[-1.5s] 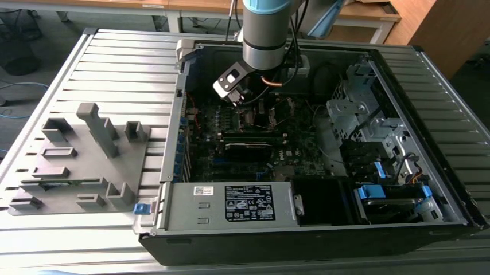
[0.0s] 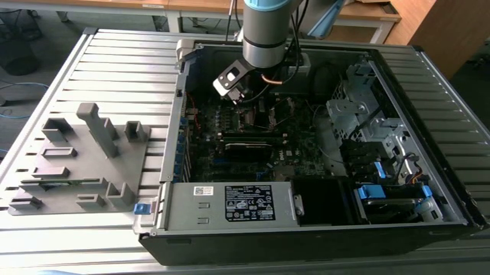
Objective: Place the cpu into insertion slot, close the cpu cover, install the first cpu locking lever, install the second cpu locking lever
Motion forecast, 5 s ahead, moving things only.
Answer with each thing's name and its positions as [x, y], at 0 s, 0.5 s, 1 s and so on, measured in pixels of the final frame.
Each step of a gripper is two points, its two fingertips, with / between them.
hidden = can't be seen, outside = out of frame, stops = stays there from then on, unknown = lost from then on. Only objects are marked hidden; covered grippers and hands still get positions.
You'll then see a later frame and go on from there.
gripper: [260, 127]/[259, 111] [260, 125]/[259, 109] [261, 123]/[259, 107] [261, 121]/[260, 105] [261, 121]/[260, 105] [261, 121]/[260, 104] [261, 120]/[260, 106] [261, 117]/[260, 109] [260, 114]/[260, 112] stops

